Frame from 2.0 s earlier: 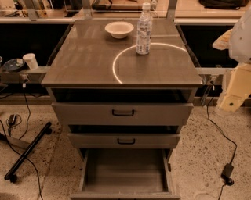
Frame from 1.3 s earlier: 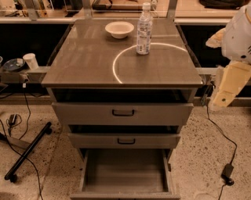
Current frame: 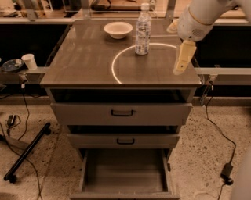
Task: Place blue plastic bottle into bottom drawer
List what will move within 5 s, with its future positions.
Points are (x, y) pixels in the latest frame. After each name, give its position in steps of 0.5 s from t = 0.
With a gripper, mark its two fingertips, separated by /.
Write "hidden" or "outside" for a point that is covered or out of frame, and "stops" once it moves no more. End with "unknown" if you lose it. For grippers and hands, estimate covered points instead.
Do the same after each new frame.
robot gripper: (177, 73)/(167, 30) (174, 66)/(166, 24) (172, 63)/(165, 21) (171, 60)/(164, 20) (171, 57)/(166, 16) (171, 55)/(167, 14) (170, 57)/(166, 16) (169, 59)/(165, 20) (167, 61)/(165, 23) (161, 58)/(160, 20) (155, 56)/(155, 16)

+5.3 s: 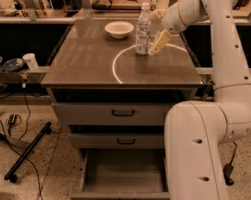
clear plastic water bottle: (144, 30) (143, 30) (142, 30) (141, 29) (139, 29) stops
robot gripper: (151, 54)/(151, 14) (147, 53)/(148, 12) (143, 52)/(145, 11) (139, 52)/(141, 10) (134, 52)/(138, 9) (131, 49)/(136, 10) (130, 40)/(134, 13) (130, 38)/(134, 14) (129, 36)/(133, 15) stops

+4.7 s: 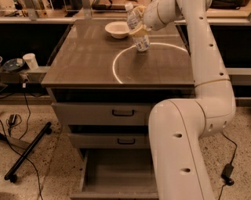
clear plastic water bottle: (137, 28) (138, 29) (138, 30) (138, 22) (139, 20) (142, 17) (148, 13) (149, 12) (159, 8) (160, 5) (161, 5)
robot gripper: (129, 34)/(133, 14) (130, 34)/(133, 14) (131, 34)/(133, 14) (131, 28)/(133, 8) (132, 26)/(134, 6) (135, 22)/(137, 4) (142, 18)/(144, 1) (143, 17)/(145, 1) (151, 12)/(154, 0) (152, 9)/(156, 0) (153, 12)/(155, 0)

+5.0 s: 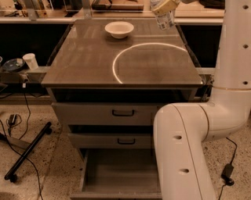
clear plastic water bottle: (161, 5) (162, 6) (162, 7) (161, 8) (162, 10) (164, 12) (166, 13) (179, 9) (184, 9) (186, 10) (188, 11)
robot gripper: (153, 12)/(155, 0) (153, 13)/(156, 0) (153, 14)/(156, 0) (153, 16)/(155, 0) (155, 19)/(156, 1) (157, 21)/(158, 2) (159, 22)/(160, 3) (170, 19)/(172, 1) (175, 17)/(176, 0) (176, 16)/(178, 0) (177, 15)/(179, 0)

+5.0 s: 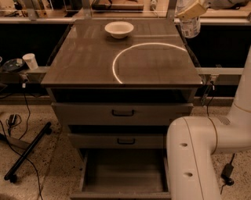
clear plastic water bottle: (188, 11) (186, 11) (184, 11) (183, 11) (184, 10) (192, 9) (195, 7) (190, 5) (180, 3) (171, 1) (166, 2)
robot gripper: (177, 15)/(179, 0) (176, 15)/(178, 1) (175, 14)/(177, 1) (175, 13)/(177, 1) (176, 12)/(178, 0) (183, 10)/(185, 0) (185, 7)/(188, 0) (180, 5)/(185, 0) (171, 3)/(178, 0) (162, 1)/(172, 0) (156, 2)/(168, 0)

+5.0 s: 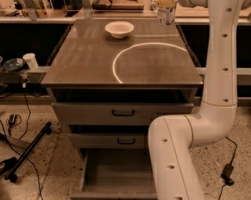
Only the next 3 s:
clear plastic water bottle: (166, 2) (160, 13) (156, 22) (155, 27) (154, 32) (155, 30) (156, 29)
robot gripper: (156, 2)/(168, 0) (150, 13)/(161, 4) (146, 21)/(158, 9) (145, 26)/(157, 14) (144, 31)/(156, 18) (145, 29)/(158, 16) (146, 28)/(159, 15)

